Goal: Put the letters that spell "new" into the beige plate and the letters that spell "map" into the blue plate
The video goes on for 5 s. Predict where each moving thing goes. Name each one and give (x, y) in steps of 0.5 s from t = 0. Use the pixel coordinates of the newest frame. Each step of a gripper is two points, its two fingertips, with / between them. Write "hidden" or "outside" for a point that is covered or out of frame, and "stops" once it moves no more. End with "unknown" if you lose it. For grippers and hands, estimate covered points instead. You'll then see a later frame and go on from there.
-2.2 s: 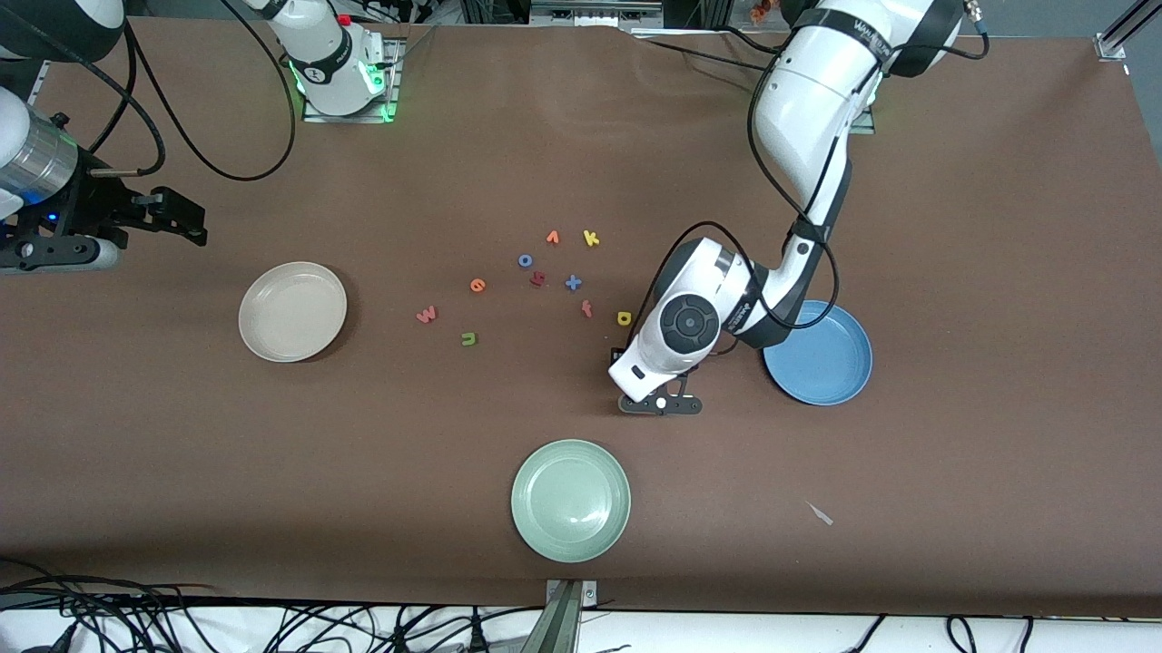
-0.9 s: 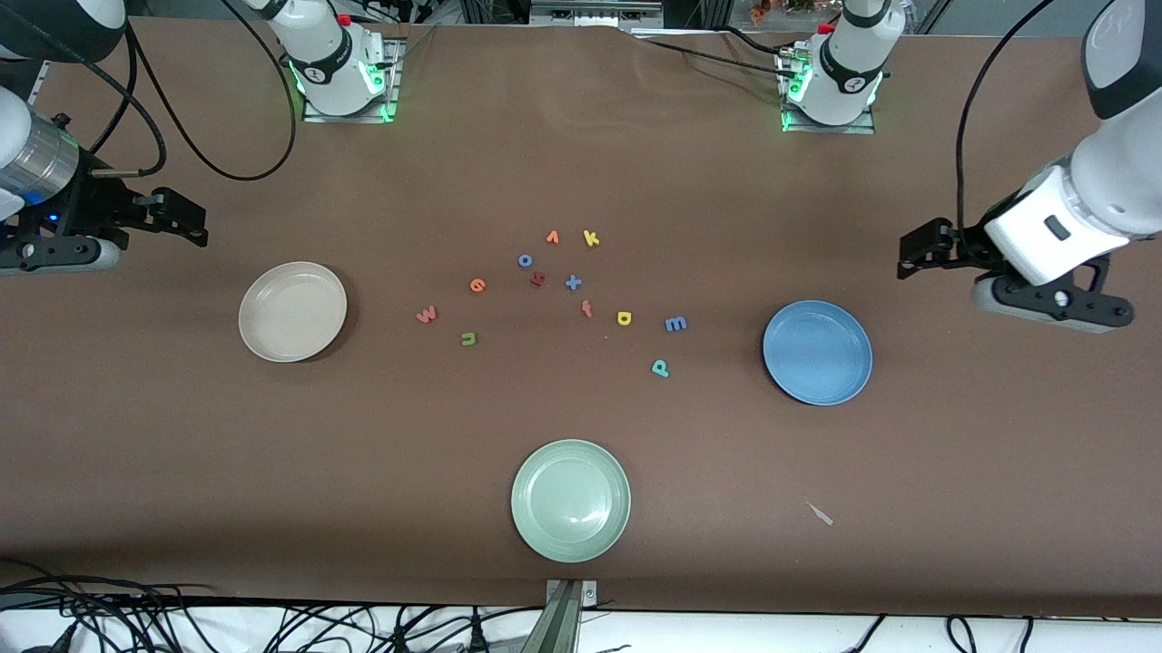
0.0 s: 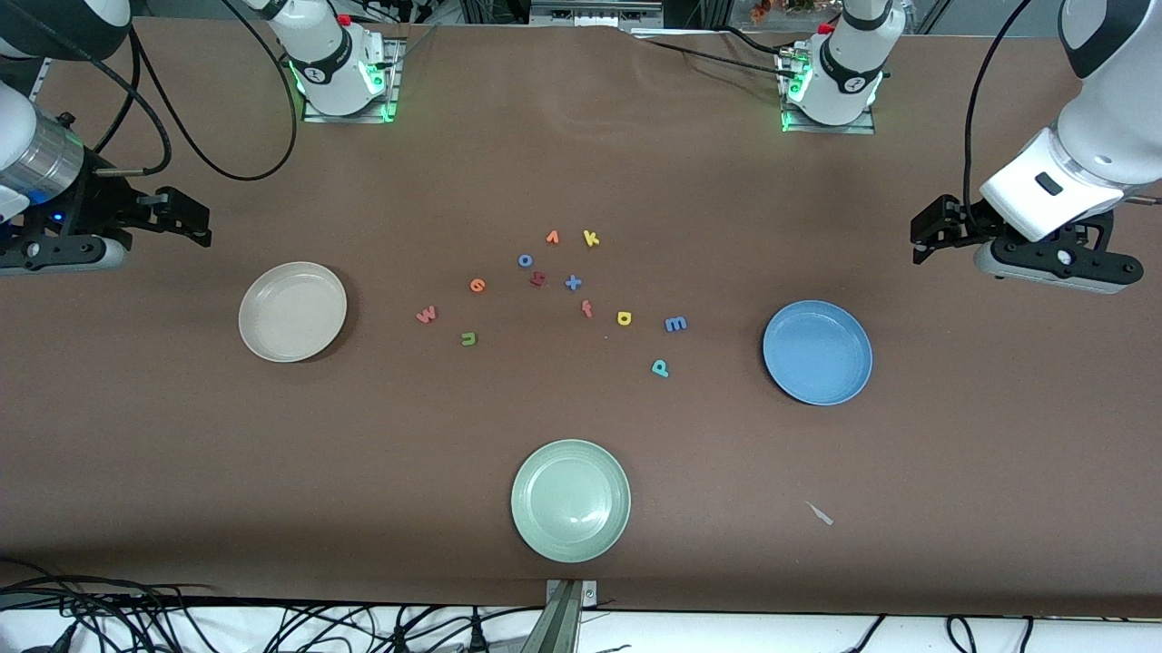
robot's left gripper: (917, 257)/(992, 270) (913, 256)/(988, 270) (917, 256)/(992, 270) (922, 258)/(997, 271) (923, 258)/(998, 271) (922, 258)/(997, 271) (922, 258)/(997, 271) (922, 257)/(997, 271) (905, 247)/(978, 261) (774, 241)/(833, 268) (658, 262)/(698, 298)

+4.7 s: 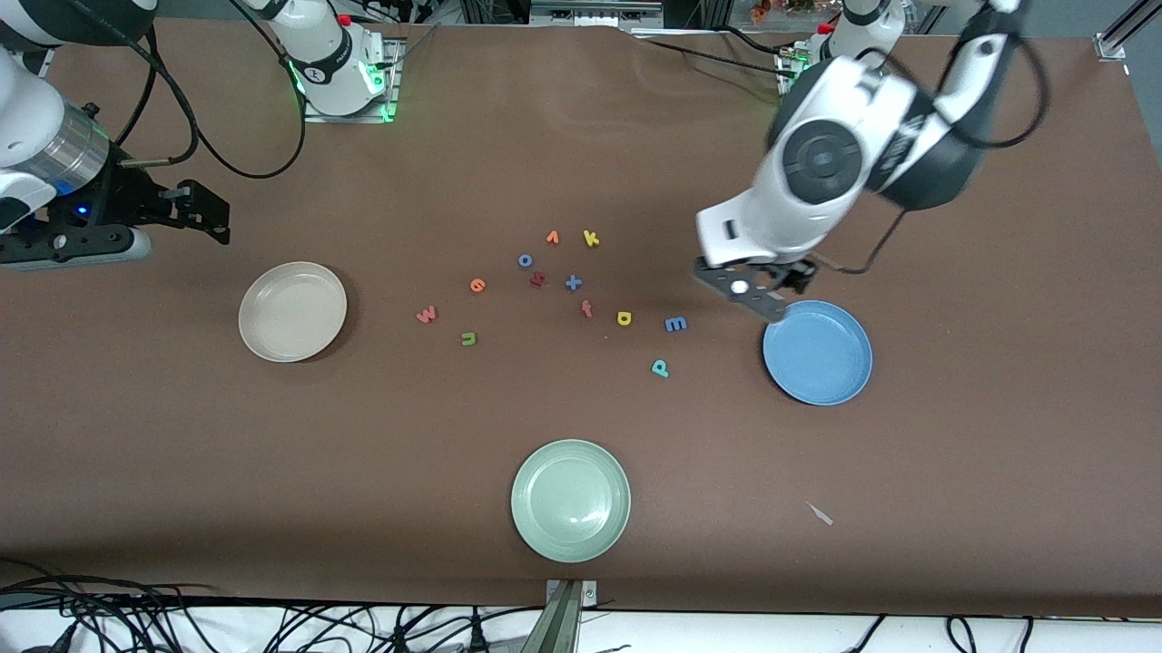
robot's left gripper: (722, 252)/(775, 283) (655, 277)/(686, 318) (662, 297)/(678, 342) (663, 299)/(673, 343) (667, 298)/(676, 340) (673, 321)/(676, 334) (679, 324)/(682, 337) (733, 320)/(739, 334) (785, 333)/(793, 346) (842, 334)/(851, 347) (817, 326)/(826, 337)
robot's right gripper: (151, 245)/(224, 238) (151, 245)/(225, 238) (153, 245)/(226, 238) (169, 253)/(240, 251) (201, 259)/(269, 256) (254, 269)/(316, 263) (262, 283)/(322, 279) (299, 299)/(356, 308) (326, 310)/(371, 336) (374, 301)/(407, 335) (400, 284)/(428, 319)

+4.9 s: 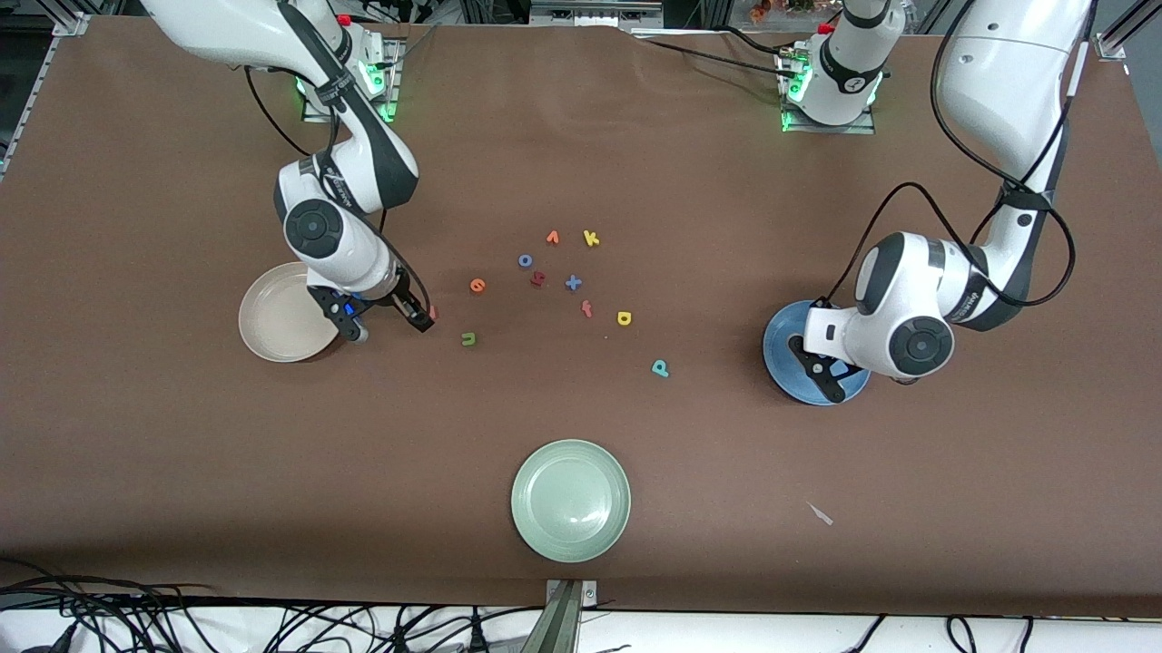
robot's left gripper: (820, 326)/(829, 337) (801, 323)/(826, 353) (729, 324)/(774, 348) (686, 372)/(734, 374) (644, 368)/(688, 359) (640, 374)/(674, 364) (645, 370)/(662, 365) (648, 369)/(662, 365) (684, 357)/(698, 353) (765, 344)/(780, 343) (808, 344)/(823, 345)
robot's right gripper: (396, 287)/(425, 321) (403, 282)/(430, 316) (408, 287)/(434, 319) (411, 292)/(435, 320) (417, 305)/(429, 321) (416, 314)/(424, 323) (361, 313)/(373, 320) (289, 288)/(302, 292) (279, 284)/(308, 292) (313, 288)/(358, 304) (377, 302)/(424, 315)

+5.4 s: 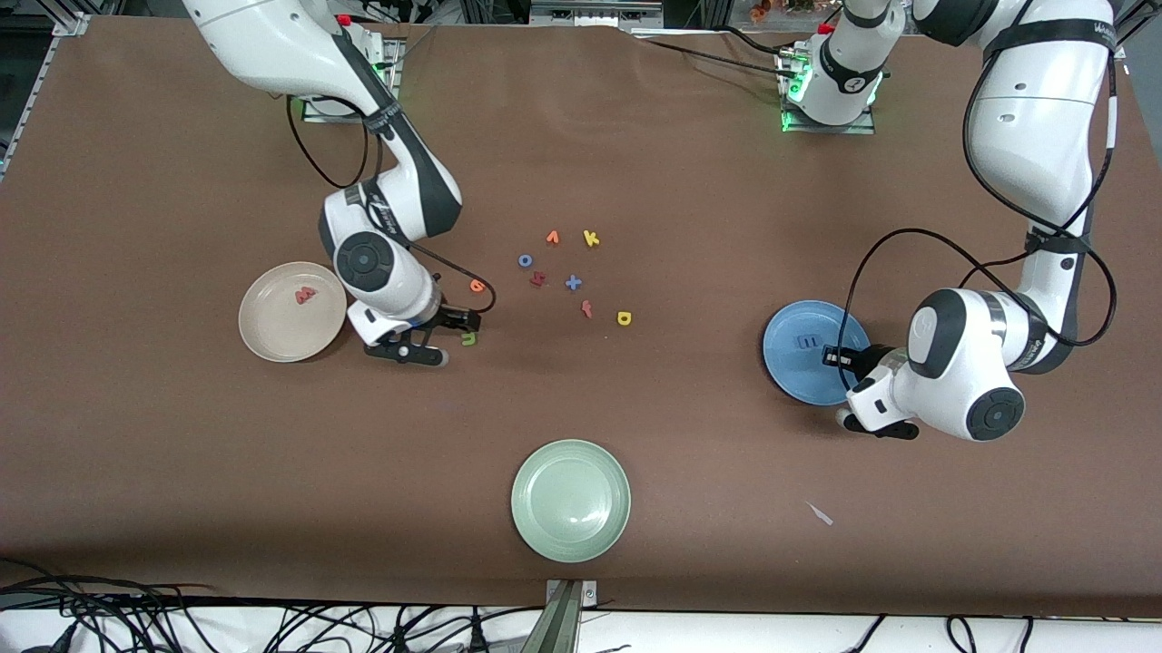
green letter n: (468, 337) (468, 337) (468, 337) (468, 337) (468, 338) (467, 342) (425, 340) (340, 307) hidden hidden hidden
robot's left gripper: (825, 349)/(839, 352) (825, 352)/(838, 355) (800, 347)/(824, 352) (723, 330)/(773, 334) (640, 318)/(689, 318) (615, 311)/(654, 312) (607, 308)/(647, 310) (606, 313)/(639, 315) (610, 316)/(635, 318) (620, 326)/(634, 327) (685, 349)/(699, 352)
robot's right gripper: (419, 321)/(466, 328) (437, 337)/(484, 336) (444, 336)/(487, 333) (451, 336)/(483, 332) (457, 337)/(476, 335) (459, 338)/(473, 336) (425, 338)/(439, 337) (332, 304)/(346, 301) (274, 284)/(288, 280) (270, 286)/(301, 280) (334, 280)/(382, 283)

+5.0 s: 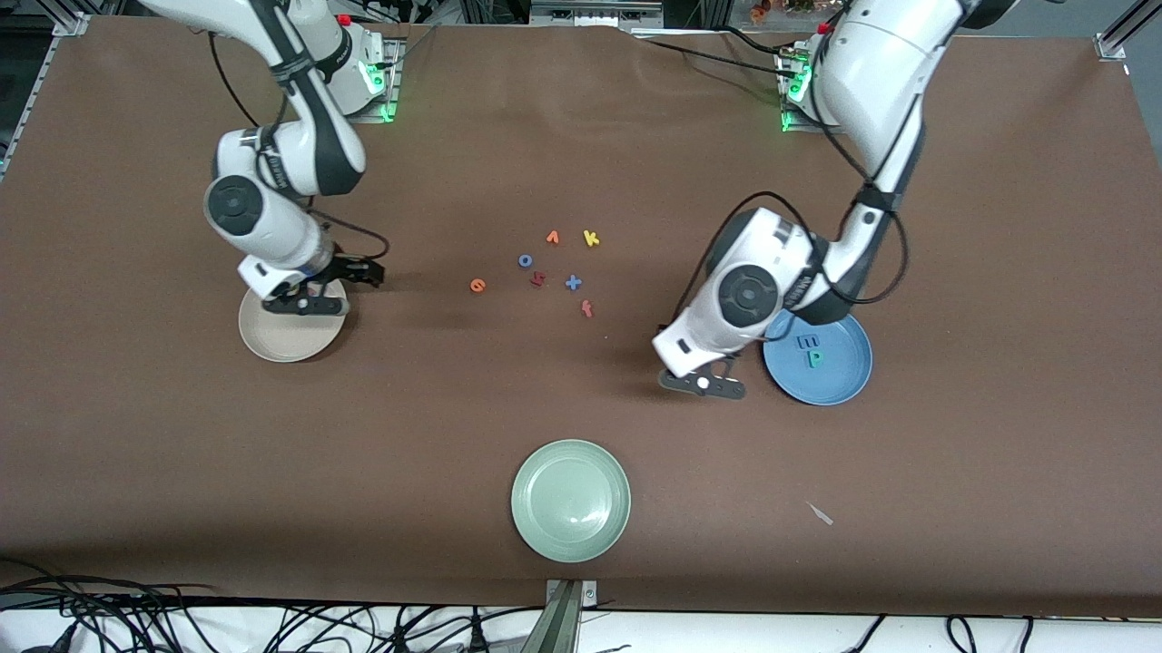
orange letter e: (477, 285) (477, 285) (477, 285) (477, 285) (477, 285) (477, 285) (477, 285) hidden hidden hidden (327, 310)
robot's left gripper: (678, 348)/(693, 351) (778, 360)/(793, 365) (813, 356)/(826, 362) (803, 348)/(825, 359) (781, 337)/(824, 363) (807, 310)/(856, 339) (835, 275)/(893, 308) (904, 267)/(974, 295) (937, 261)/(1009, 276) (953, 246)/(1026, 259) (949, 245)/(1023, 258)
robot's right gripper: (328, 281)/(375, 283) (409, 268)/(453, 280) (451, 267)/(492, 283) (457, 272)/(497, 289) (461, 277)/(494, 290) (470, 282)/(486, 289) (473, 288)/(485, 293) (418, 300)/(432, 303) (340, 300)/(356, 301) (306, 299)/(322, 299) (278, 292)/(326, 293)

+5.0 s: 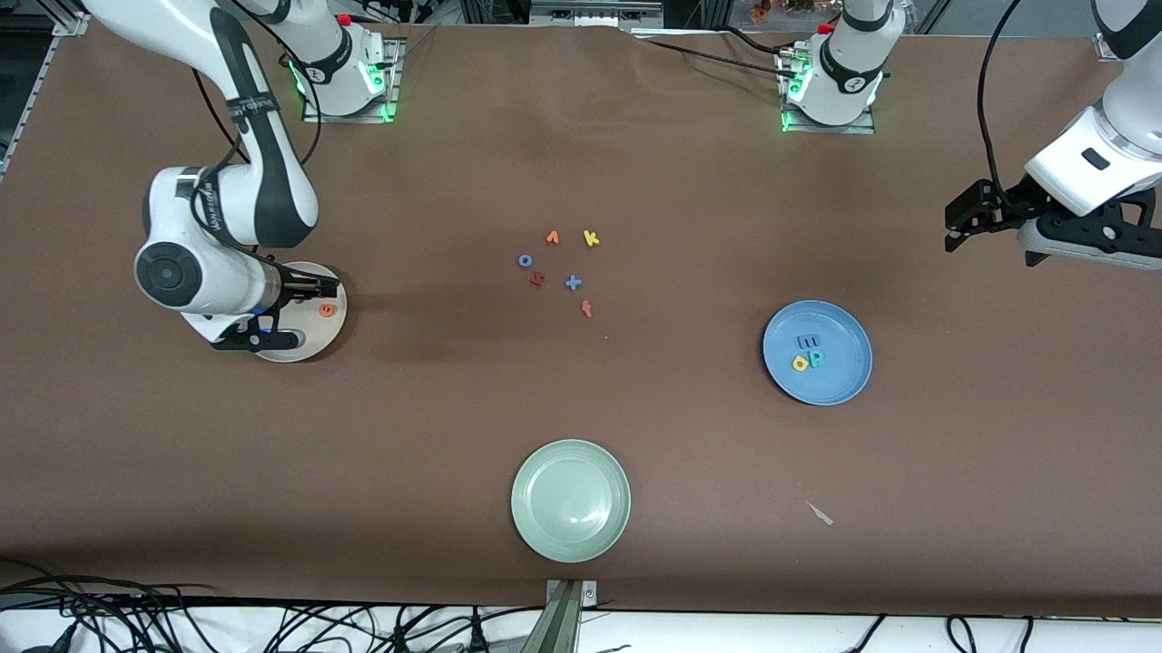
robot's right gripper: (276, 291)/(326, 291) (253, 271)/(309, 271) (208, 247)/(267, 244) (168, 219)/(232, 215) (122, 195)/(190, 193) (111, 196)/(180, 196) (115, 203)/(188, 202) (107, 213)/(181, 213) stops

